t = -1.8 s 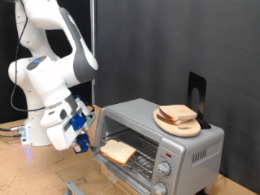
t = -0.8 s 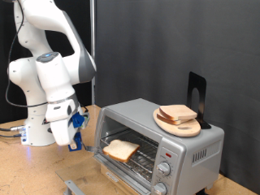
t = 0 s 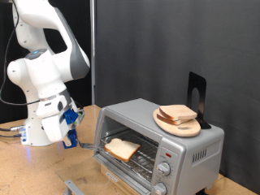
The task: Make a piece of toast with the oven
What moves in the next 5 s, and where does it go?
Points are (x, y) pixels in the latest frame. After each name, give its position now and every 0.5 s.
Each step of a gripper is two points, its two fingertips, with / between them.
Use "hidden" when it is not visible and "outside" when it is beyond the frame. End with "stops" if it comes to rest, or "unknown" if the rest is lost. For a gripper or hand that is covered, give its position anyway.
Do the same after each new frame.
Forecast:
slice of white bread: (122, 150) (134, 147) (137, 146) stops
spatula with blue grip block: (74, 141) (86, 137) (87, 137) (74, 139) (68, 131) (71, 111) (76, 102) (99, 90) (117, 90) (134, 92) (141, 99)
gripper: (70, 143)/(74, 137) (82, 140)/(85, 134) (86, 139)/(89, 132) (70, 142)/(74, 134) (62, 138)/(67, 130) (65, 116)/(70, 109) (68, 107)/(73, 100) (96, 95)/(98, 87) (117, 87)/(118, 81) (132, 93)/(132, 87) (138, 104)/(137, 97)

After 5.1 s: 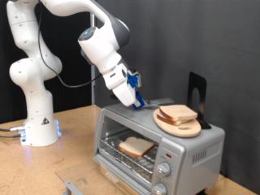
gripper: (138, 104)/(138, 98) (138, 107)/(137, 96) (139, 105)/(138, 98) (140, 94)/(139, 85) (135, 89)/(134, 79) (116, 81)/(113, 69) (104, 82)/(103, 69) (83, 81)/(87, 67) (65, 86)/(71, 65) (60, 94)/(67, 70) (57, 100)/(64, 75)

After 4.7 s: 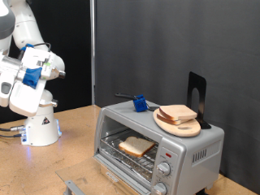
glass oven door with grey handle: (100, 184) (100, 184) (100, 184) (100, 184) (100, 184) (100, 184) (100, 184) (100, 184) (100, 184) (102, 175) (108, 164)
gripper: (58, 102)/(64, 78) (51, 104)/(59, 78) (34, 112)/(44, 86) (30, 118)/(38, 92) (26, 147)/(38, 123) (19, 173)/(34, 150) (21, 192)/(35, 169) (47, 190)/(57, 166) (64, 181)/(72, 158) (70, 160)/(73, 136) (79, 142)/(80, 118)

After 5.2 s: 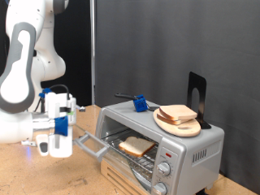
glass oven door with grey handle: (111, 159) (122, 151) (126, 148) stops
gripper: (84, 136)/(85, 112) (100, 123)/(102, 100) (108, 115)/(110, 91) (86, 118)/(91, 94) (80, 117)/(84, 91) (80, 129)/(86, 101) (79, 133)/(87, 105) (76, 137)/(86, 111) (92, 149)/(101, 120) (98, 158)/(108, 129) (113, 180)/(122, 151)

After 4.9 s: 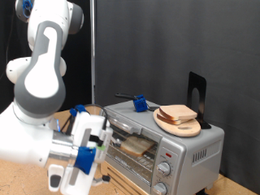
gripper: (109, 176)/(119, 147) outside/(132, 167) outside/(131, 185) outside/(139, 187) outside/(150, 185) outside/(158, 180) outside/(161, 177) outside/(159, 182) (157, 191)/(158, 188) stops

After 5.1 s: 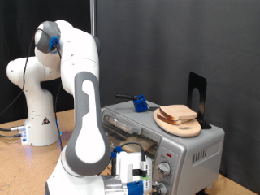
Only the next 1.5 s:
gripper: (158, 191)/(158, 188) (158, 191)/(158, 187) (158, 191)/(158, 187) outside/(153, 186)

